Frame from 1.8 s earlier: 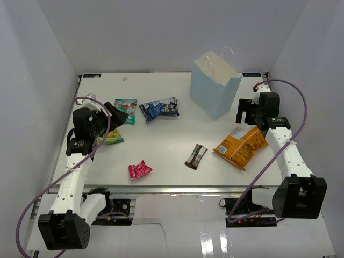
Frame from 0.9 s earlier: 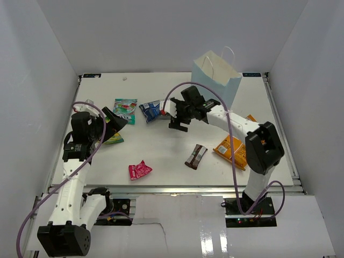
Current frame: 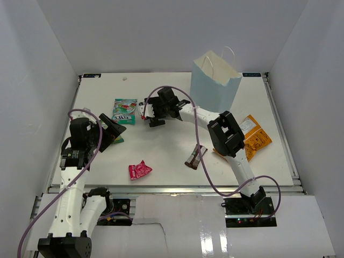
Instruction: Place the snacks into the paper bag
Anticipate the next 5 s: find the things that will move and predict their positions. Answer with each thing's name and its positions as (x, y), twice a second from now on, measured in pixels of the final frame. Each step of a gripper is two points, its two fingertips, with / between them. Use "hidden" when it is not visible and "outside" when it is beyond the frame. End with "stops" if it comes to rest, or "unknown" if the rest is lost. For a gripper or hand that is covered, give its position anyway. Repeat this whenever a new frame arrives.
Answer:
blue chip bag: hidden hidden (164, 107) (184, 83) (211, 48) (216, 42) (211, 59) (207, 71) hidden hidden hidden
robot's left gripper: (113, 139)/(125, 127) (113, 138)/(125, 126) (113, 137)/(124, 125) (113, 130)/(124, 120) (116, 126)/(127, 117) (117, 126)/(128, 117) (117, 127)/(128, 118) (118, 128)/(129, 118) (119, 129)/(130, 120) (123, 135)/(134, 126) (125, 138)/(135, 129)
robot's right gripper: (153, 121)/(150, 105) (150, 116)/(149, 105) (152, 114)/(152, 111) (172, 81)/(172, 79) (210, 31)/(212, 28) (211, 33)/(213, 31) (206, 50)/(210, 46) (212, 49)/(218, 42) (224, 76)/(234, 66) (223, 152)/(227, 137) (228, 166)/(235, 150)

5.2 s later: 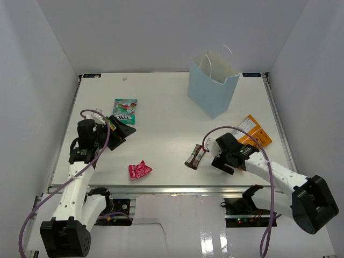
orange chip bag: (243, 142) (245, 141) (227, 136) (202, 134) (183, 90) (201, 33) (217, 36) (221, 51) (220, 65) (218, 70) (210, 74)
robot's left gripper: (125, 138)/(135, 129) (126, 139)/(135, 130) (126, 140)/(136, 130) (125, 134)/(134, 125) (121, 130)/(131, 121) stops
robot's right gripper: (230, 167)/(237, 150) (230, 160)/(233, 154) (224, 149)/(224, 148) (205, 140)/(205, 139) (189, 95)/(189, 94) (206, 34)/(206, 33) (225, 28)/(225, 28) (224, 54)/(224, 54) (222, 67)/(223, 67) (224, 69)/(225, 69) (218, 71)/(223, 68)

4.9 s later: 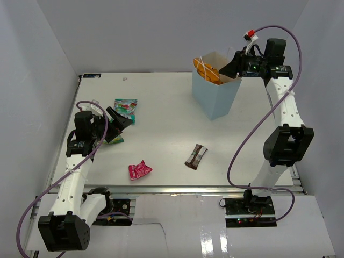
green and yellow candy packet: (110, 132) (110, 132) (110, 132) (110, 132) (108, 133) (137, 131) (157, 135) (160, 137) (163, 139) (169, 112) (201, 52)
robot's left gripper: (122, 130)/(132, 121) (121, 131)/(131, 121) (107, 132)/(117, 120) (96, 137)/(109, 129) (106, 132)/(106, 132) (135, 132)/(135, 132) (156, 136)/(156, 136) (159, 137)/(159, 137) (154, 138)/(162, 139) (145, 135)/(156, 137) (140, 138)/(153, 138)
robot's right gripper: (219, 71)/(224, 68) (213, 74)/(217, 70) (218, 102)/(221, 94) (213, 125)/(215, 118) (204, 131)/(205, 123) (182, 127)/(181, 119) (158, 124)/(163, 122) (159, 126)/(162, 126) (160, 129)/(161, 129) (167, 107)/(167, 107) (207, 41)/(207, 40)

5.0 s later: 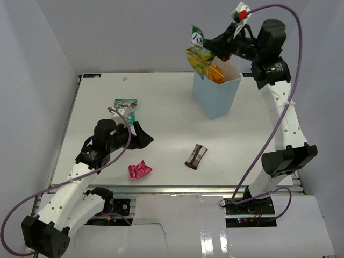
green and yellow candy packet: (200, 52) (220, 49) (222, 64) (224, 70) (225, 77) (225, 81) stops
robot's left gripper: (141, 138)/(153, 138) (138, 139)/(151, 138) (138, 141)/(150, 139) (137, 141)/(150, 140) (135, 143)/(149, 141) (132, 154)/(147, 148) (127, 165)/(139, 152) (127, 175)/(135, 160) (128, 178)/(137, 163) (130, 181)/(138, 166) (133, 181)/(140, 168)
robot's right gripper: (203, 44)/(203, 44) (224, 41)/(224, 41) (226, 53)/(226, 53) (228, 54)/(228, 54) (221, 73)/(222, 71) (220, 69)/(232, 55) (211, 84)/(219, 66) (186, 133)/(186, 118) (184, 139)/(185, 125) (183, 141)/(184, 127) (184, 142)/(184, 128)

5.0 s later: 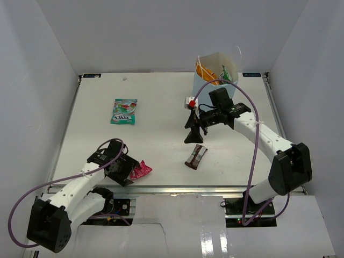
small red snack packet: (140, 170) (142, 166) (145, 158) (155, 148) (160, 141) (161, 140) hidden (179, 94) (204, 61) (215, 57) (218, 76)
robot's left gripper: (132, 181)/(140, 168) (137, 174)/(140, 168) (141, 163)/(141, 163) (149, 153)/(149, 153) (158, 145)/(158, 145) (160, 143)/(160, 143) (159, 144)/(160, 141) (141, 122)/(151, 115) (132, 125)/(145, 118) (131, 128)/(144, 121) (131, 131)/(146, 124)
robot's right gripper: (184, 142)/(184, 128) (184, 143)/(184, 129) (183, 150)/(180, 135) (170, 161)/(166, 144) (160, 149)/(161, 131) (166, 152)/(164, 135) (164, 140)/(164, 138) (173, 125)/(173, 124) (216, 41)/(217, 40) (213, 60)/(214, 59) (211, 68)/(218, 63)

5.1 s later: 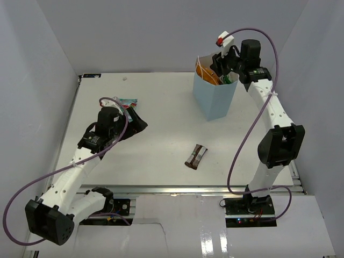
teal candy packet: (124, 111) (124, 111) (124, 111) (126, 112) (139, 124) (154, 133) (159, 120) (173, 94) (208, 43) (213, 54) (214, 70)
robot's left gripper: (131, 131)/(145, 123) (108, 120)/(121, 111) (109, 114)/(121, 109) (119, 113)/(120, 113) (133, 124)/(134, 124) (148, 134)/(148, 133) (147, 133)/(151, 130) (134, 121)/(144, 119) (134, 126)/(144, 124) (134, 129)/(144, 127) (134, 130)/(144, 127)
robot's right gripper: (210, 67)/(217, 60) (205, 98)/(209, 88) (205, 120)/(208, 112) (200, 128)/(202, 119) (172, 140)/(177, 131) (157, 130)/(164, 130) (155, 130)/(156, 130) (173, 94)/(174, 92) (210, 45)/(212, 42) (214, 58)/(216, 57) (218, 68)/(220, 67)

